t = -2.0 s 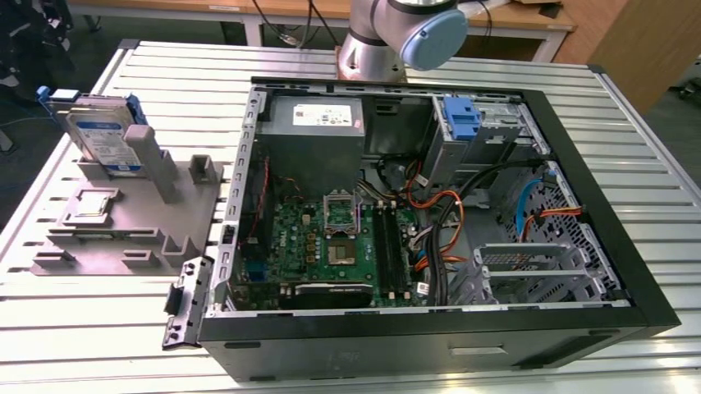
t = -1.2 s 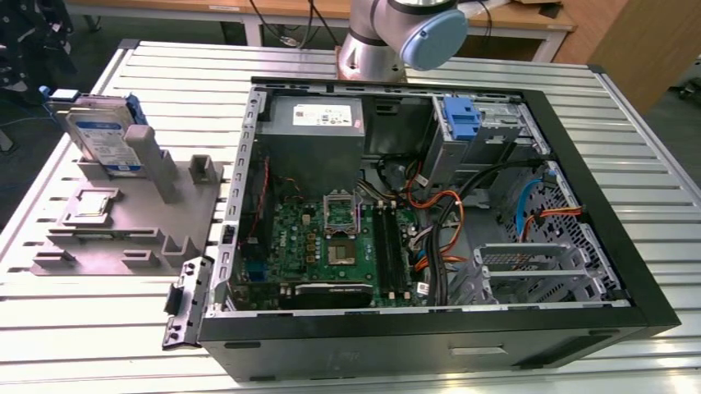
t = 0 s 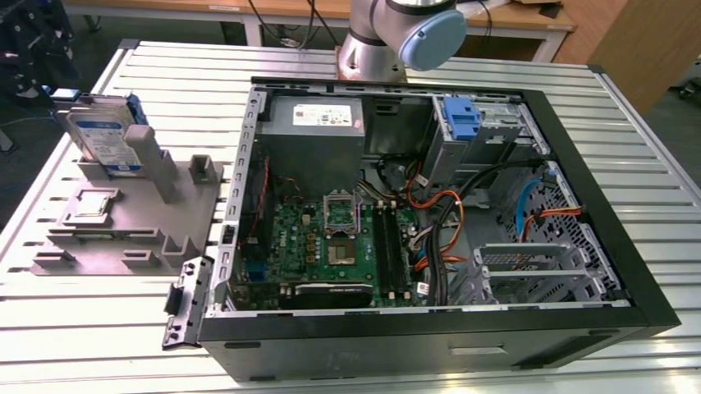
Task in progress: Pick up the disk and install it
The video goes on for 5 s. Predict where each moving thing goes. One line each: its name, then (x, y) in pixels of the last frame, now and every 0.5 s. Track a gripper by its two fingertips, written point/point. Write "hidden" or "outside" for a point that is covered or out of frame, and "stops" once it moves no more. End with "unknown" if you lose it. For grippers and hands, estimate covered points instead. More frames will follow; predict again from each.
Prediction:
gripper: (70, 79)/(46, 106) (70, 84)/(47, 111) (72, 87)/(52, 115) (73, 91)/(55, 119) (74, 93)/(56, 121) (74, 96)/(60, 120) (76, 98)/(61, 121) (78, 101)/(63, 124) (78, 104)/(66, 123) stops

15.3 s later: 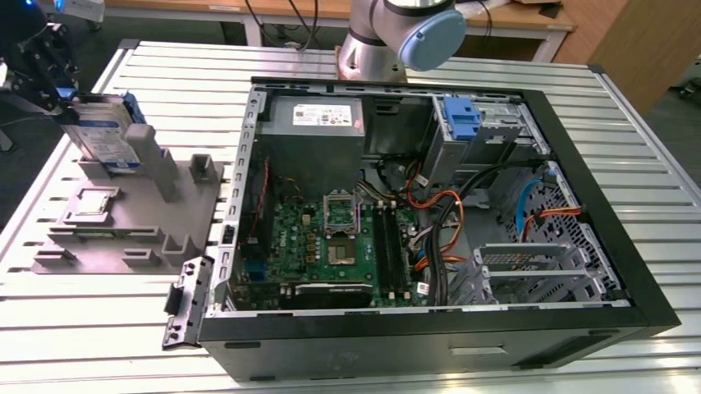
hard disk in blue caddy: (103, 131) (102, 128) (100, 125) (99, 123) (96, 118) (95, 116) (94, 115) (93, 113) (91, 109) (89, 105) (87, 101)
gripper: (76, 109)/(68, 123) (74, 107)/(65, 120) (72, 103)/(63, 117) (69, 99)/(60, 113) (66, 95)/(57, 109) (63, 91)/(54, 105) (63, 91)/(54, 105) (62, 89)/(52, 102) (59, 84)/(49, 98) (56, 79)/(46, 93) (53, 74)/(42, 88)

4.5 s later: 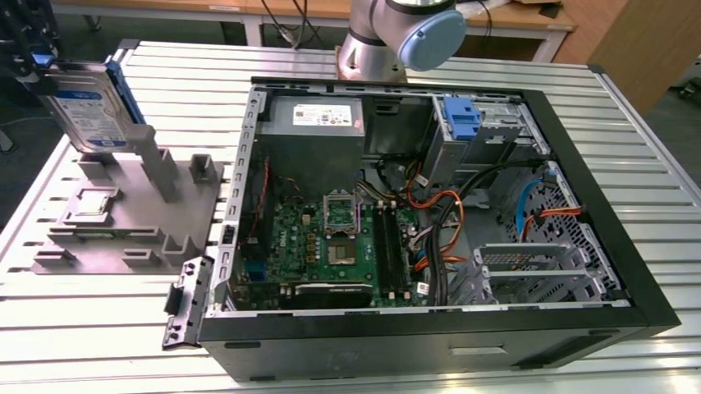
hard disk in blue caddy: (89, 105) (87, 101) (85, 97) (83, 93) (82, 91) (81, 89) (80, 87) (79, 85) (77, 81) (75, 78) (73, 74)
gripper: (56, 79)/(46, 93) (53, 74)/(42, 88) (50, 70)/(39, 83) (47, 66)/(36, 79) (45, 63)/(34, 76) (44, 61)/(33, 74) (42, 59)/(31, 72) (41, 56)/(30, 70) (39, 53)/(27, 66) (36, 49)/(25, 63) (33, 44)/(22, 58)

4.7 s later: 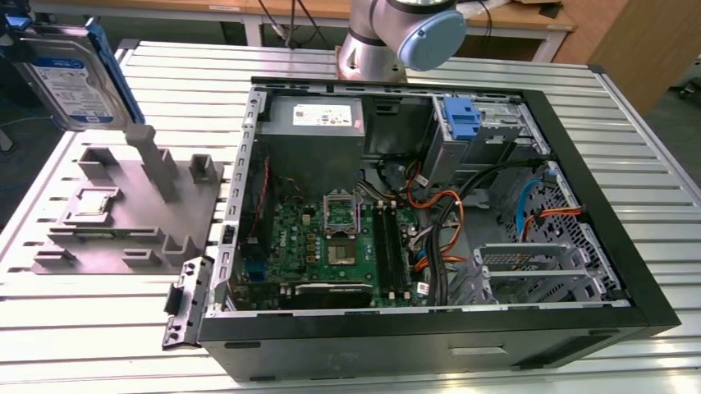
hard disk in blue caddy: (74, 77) (72, 72) (70, 68) (67, 64) (64, 59) (61, 54) (58, 49) (55, 44) (53, 39) (49, 34) (47, 31)
gripper: (35, 47)/(24, 61) (32, 43)/(20, 56) (29, 39)/(18, 52) (26, 34)/(14, 47) (23, 28)/(10, 41) (19, 22)/(6, 35) (15, 16)/(2, 29) (11, 10)/outside (9, 5)/outside outside outside

